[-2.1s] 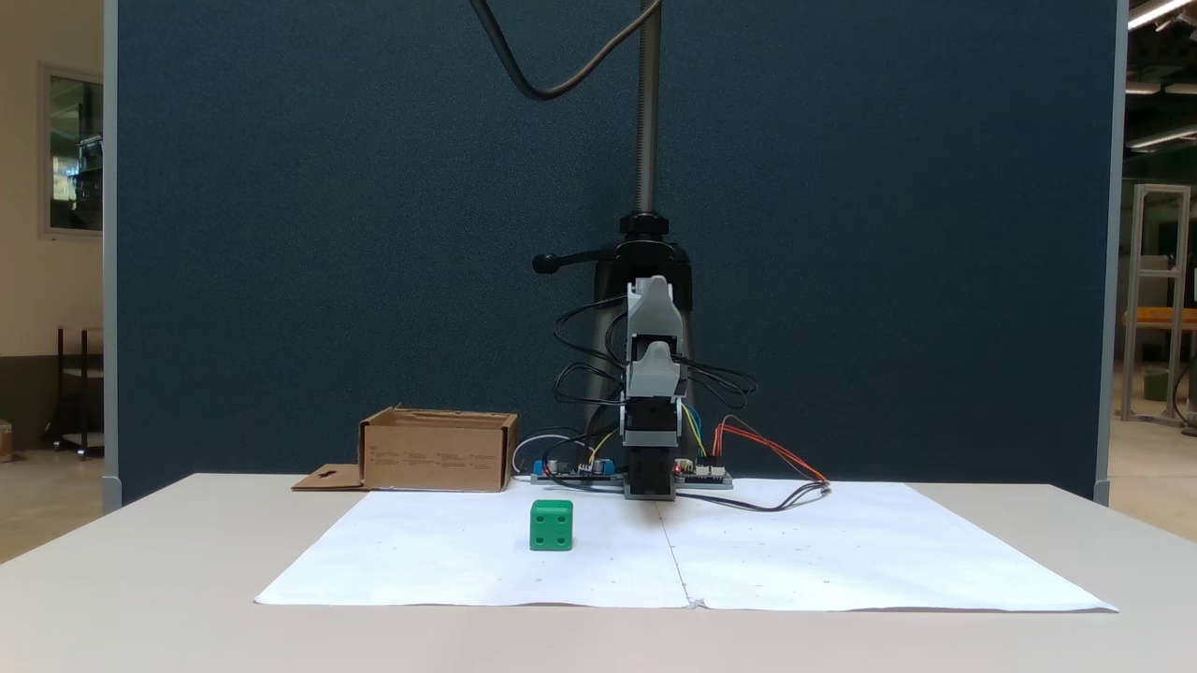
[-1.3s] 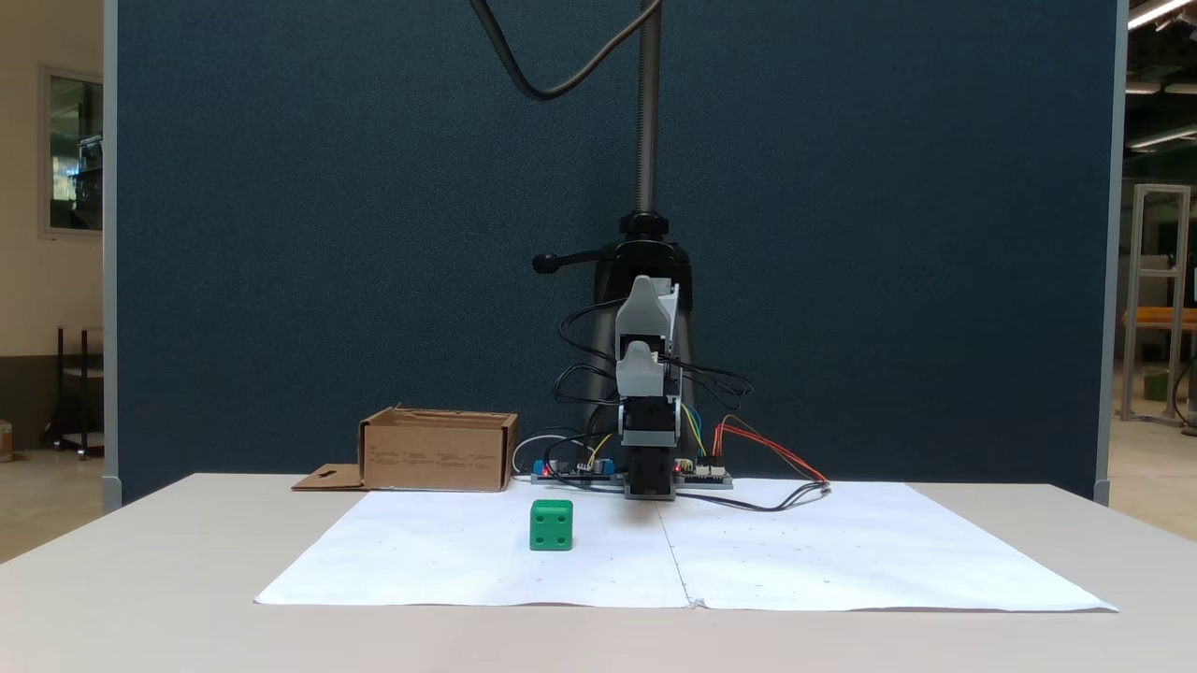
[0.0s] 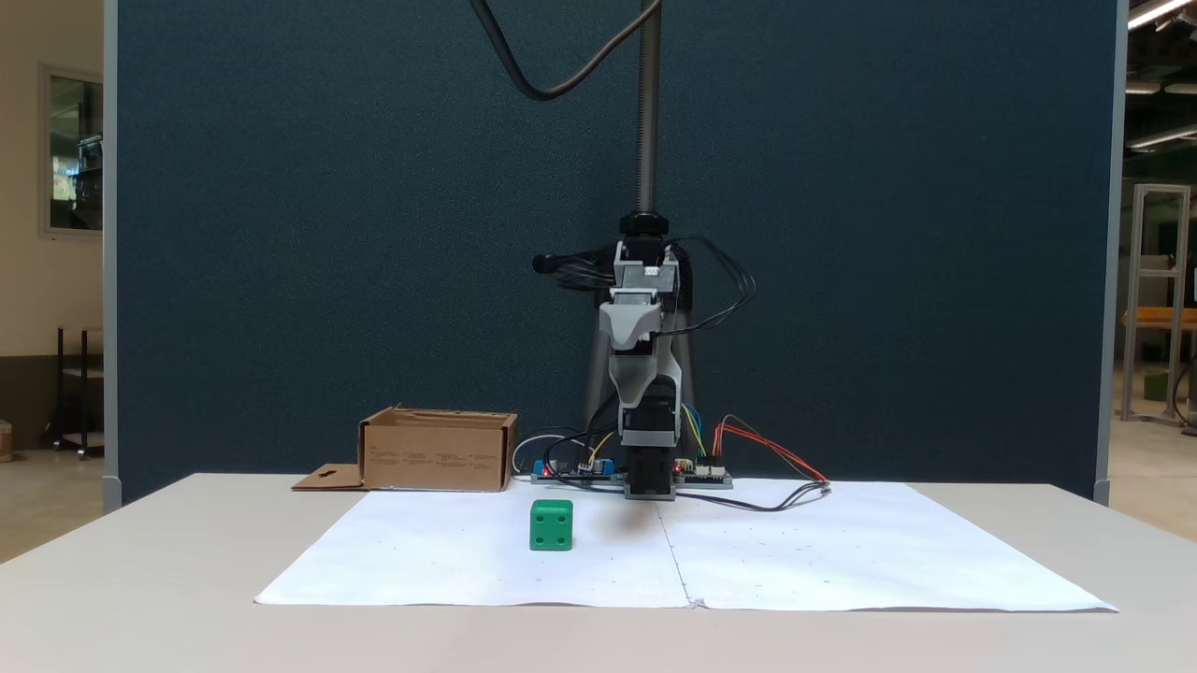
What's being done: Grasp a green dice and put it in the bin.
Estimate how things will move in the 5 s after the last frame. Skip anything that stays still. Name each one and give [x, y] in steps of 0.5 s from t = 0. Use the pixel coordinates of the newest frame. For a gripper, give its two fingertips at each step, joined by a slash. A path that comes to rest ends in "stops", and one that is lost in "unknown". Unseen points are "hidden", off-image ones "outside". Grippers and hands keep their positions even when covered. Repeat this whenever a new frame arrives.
green dice: [552, 525] [552, 525] [552, 525] [552, 525] [552, 525] [552, 525] [552, 525] [552, 525] [552, 524] [546, 498] [514, 391]
grey robot gripper: [623, 346]/[630, 402] [609, 402]/[618, 414] [585, 437]/[597, 435] [564, 464]/[579, 458] [552, 479]/[569, 472] [544, 501]/[562, 494] [539, 522]/[557, 515] [539, 534]/[557, 528] [540, 541]/[556, 532] [534, 516]/[551, 509] [493, 405]/[523, 405]

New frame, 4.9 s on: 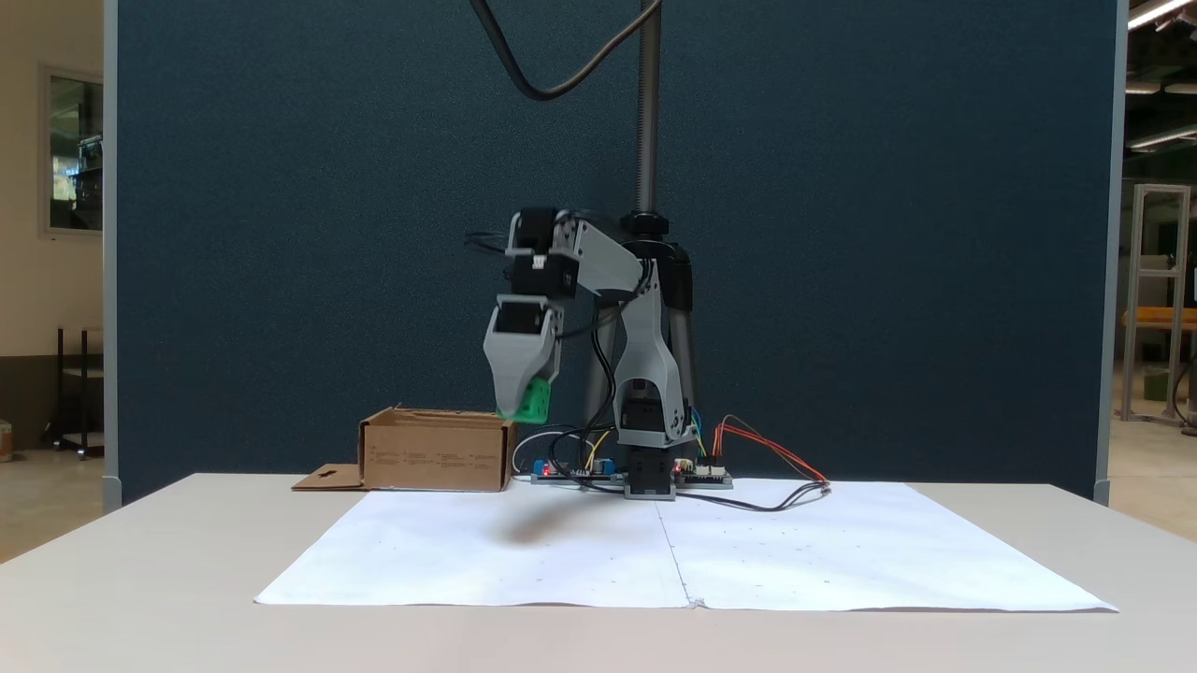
green dice: [526, 398] [468, 363] [454, 363] [453, 396] hidden hidden hidden hidden hidden hidden hidden
grey robot gripper: [507, 413]/[535, 411] [440, 374]/[477, 381] [430, 371]/[469, 377] [431, 402]/[474, 404] [417, 409]/[471, 414] [398, 375]/[456, 394] [448, 333]/[499, 369] [668, 295]/[664, 340] [658, 372]/[656, 413] [659, 336]/[656, 397] [656, 323]/[655, 400]

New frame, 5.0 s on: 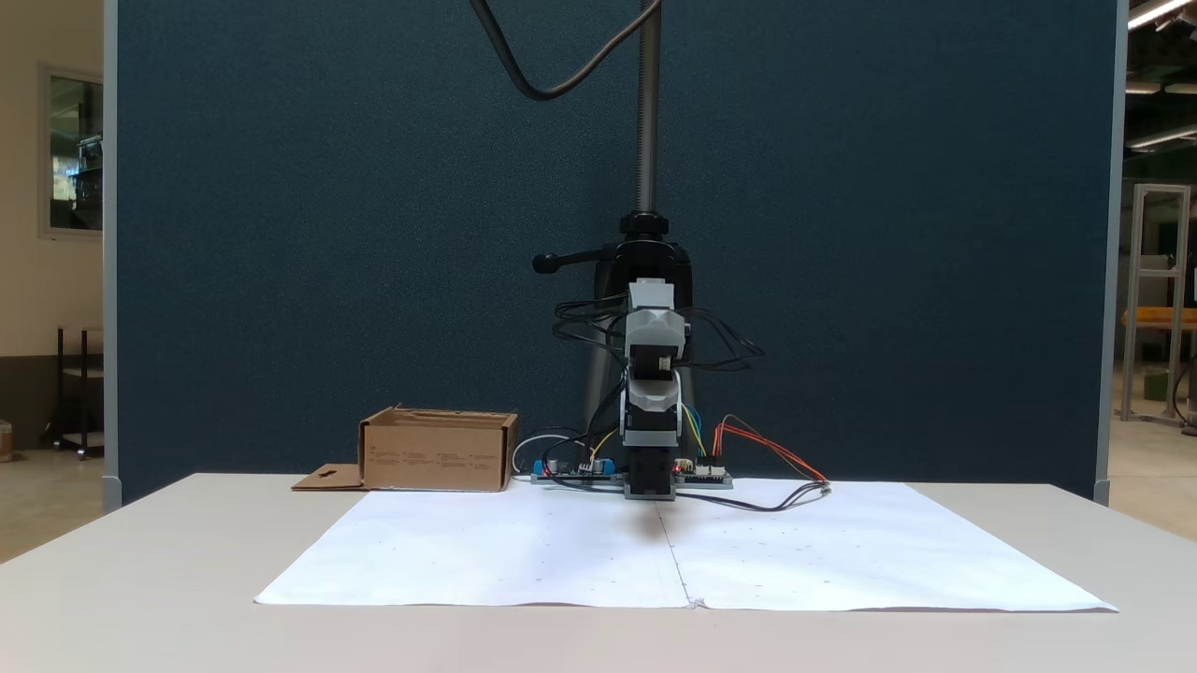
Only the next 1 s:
grey robot gripper: [656, 323]/[655, 400] [649, 361]/[649, 432] [651, 366]/[651, 432]

